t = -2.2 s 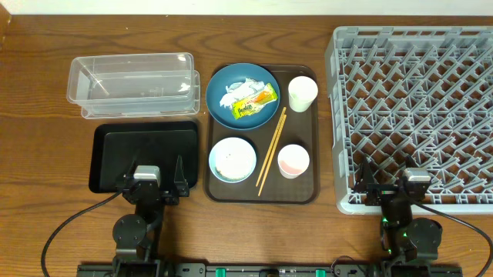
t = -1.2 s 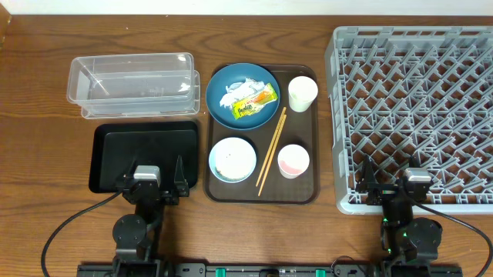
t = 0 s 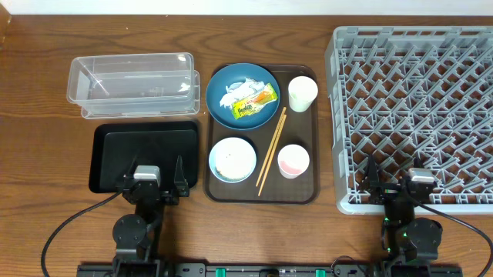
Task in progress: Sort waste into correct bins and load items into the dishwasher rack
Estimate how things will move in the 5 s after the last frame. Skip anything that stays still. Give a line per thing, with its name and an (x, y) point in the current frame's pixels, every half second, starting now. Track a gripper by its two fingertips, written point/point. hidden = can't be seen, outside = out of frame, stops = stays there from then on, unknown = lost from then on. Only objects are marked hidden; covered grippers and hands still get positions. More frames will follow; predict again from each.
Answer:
yellow snack wrapper: (254, 101) (254, 101) (254, 101) (254, 101) (254, 101) (254, 101) (254, 101) (255, 100) (257, 98) (260, 96) (263, 95)
robot's left gripper: (138, 157)/(179, 158) (140, 162)/(180, 160) (153, 165)/(192, 163) (149, 173)/(189, 168) (152, 172)/(191, 167) (181, 116)/(219, 120) (211, 89)/(244, 99) (225, 108)/(249, 114) (241, 106)/(256, 111) (238, 102)/(259, 109) (247, 102)/(261, 108)
robot's right gripper: (371, 155)/(413, 158) (367, 158)/(408, 161) (367, 153)/(410, 155) (363, 159)/(405, 162) (362, 162)/(405, 165) stops

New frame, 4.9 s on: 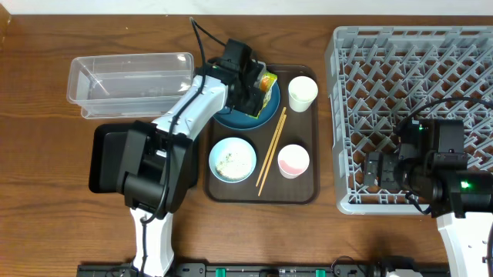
yellow snack wrapper: (263, 94) (264, 98) (260, 92) (208, 51) (145, 51) (149, 87) stops
crumpled white napkin: hidden hidden (243, 96) (243, 96) (243, 96) (243, 96) (243, 96) (244, 93) (245, 86) (229, 85) (184, 81)
robot's left gripper: (245, 101)/(261, 107) (251, 112)/(254, 113) (245, 107)/(246, 107) (188, 74)/(189, 74) (139, 75)/(144, 74) (134, 76)/(158, 73) (190, 75)/(221, 76) (228, 103)/(257, 109) (241, 112)/(241, 112) (209, 72)/(210, 72) (151, 62)/(155, 61)

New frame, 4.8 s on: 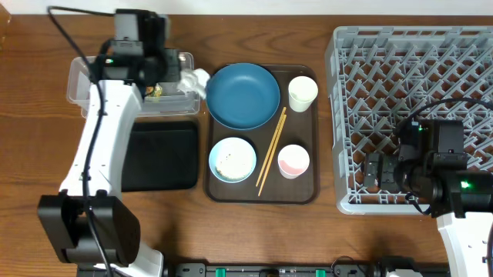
crumpled white napkin: (192, 82) (173, 81) (173, 81) hidden hidden (173, 81) stops
light blue bowl: (233, 159) (233, 159) (233, 159) (233, 159) (233, 159) (233, 159) (233, 159) (233, 159) (232, 159) (225, 156) (211, 155)
leftover rice: (233, 162) (233, 162) (233, 162) (233, 162) (233, 162) (233, 162) (233, 162) (233, 161) (233, 161) (225, 158) (212, 157)
robot's left gripper: (165, 63)/(168, 63) (138, 65)/(161, 63) (157, 85)/(188, 81) (192, 124)/(224, 125) (229, 132)/(262, 135) (241, 147)/(270, 150) (241, 153)/(269, 152) (245, 155)/(265, 154) (251, 155)/(257, 154) (249, 158)/(250, 158) (241, 153)/(242, 152)

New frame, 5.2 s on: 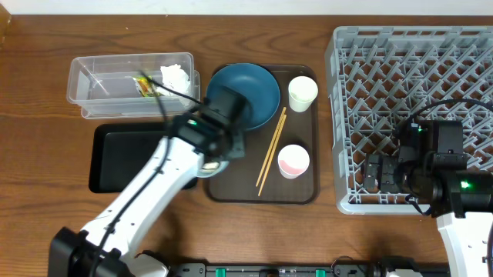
light blue bowl: (206, 155) (179, 144) (162, 141) (159, 140) (159, 138) (159, 136) (160, 131) (182, 135) (221, 151) (233, 153) (236, 155)
leftover rice: (207, 157) (176, 149) (156, 157) (147, 165) stops
robot's left gripper: (227, 147)/(228, 147) (192, 131)/(193, 131) (164, 131)/(164, 131) (156, 127)/(156, 127) (155, 125)/(155, 124) (154, 125)/(154, 124) (154, 122)/(154, 121) (200, 135)/(201, 135) (244, 158)/(245, 159) (253, 160)/(255, 161) (245, 160)/(259, 165)

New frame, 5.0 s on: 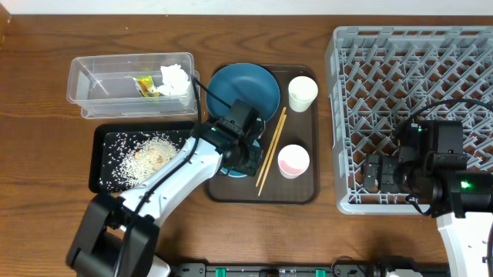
pale pink cup: (293, 161) (293, 161) (290, 164) (289, 151) (289, 126) (295, 118) (302, 128) (302, 130) (303, 132) (321, 129) (353, 121)
robot's left gripper: (245, 160)/(259, 165) (265, 139)/(282, 147) (277, 159)/(285, 162) (280, 163)/(281, 163) (268, 105)/(269, 105) (289, 124)/(289, 124) (296, 134)/(297, 134) (297, 138)/(297, 137) (296, 138)/(297, 138) (296, 137)/(298, 136) (269, 145)/(281, 143)
robot's right gripper: (362, 168)/(405, 171) (362, 168)/(405, 171) (362, 168)/(405, 171) (362, 163)/(405, 167) (324, 164)/(350, 146) (303, 162)/(317, 129) (300, 155)/(308, 116) (302, 159)/(303, 123) (302, 153)/(303, 126) (302, 156)/(304, 131) (310, 143)/(322, 128)

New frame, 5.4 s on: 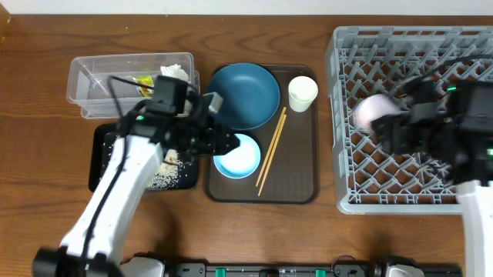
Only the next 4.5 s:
pale pink cup: (377, 115) hidden hidden hidden (490, 164) (488, 163) stops
robot's left gripper: (222, 144)/(238, 143) (210, 141)/(228, 142) (208, 141)/(226, 142) (208, 142)/(226, 143) (208, 142)/(226, 143) (208, 142)/(226, 143) (206, 143)/(225, 143) (208, 110)/(233, 113) (241, 98)/(266, 101) (275, 78)/(301, 83)
robot's right gripper: (379, 122)/(403, 121) (471, 123)/outside outside outside outside outside (487, 132)/outside (458, 92)/outside (402, 95)/(444, 109) (403, 100)/(446, 115)

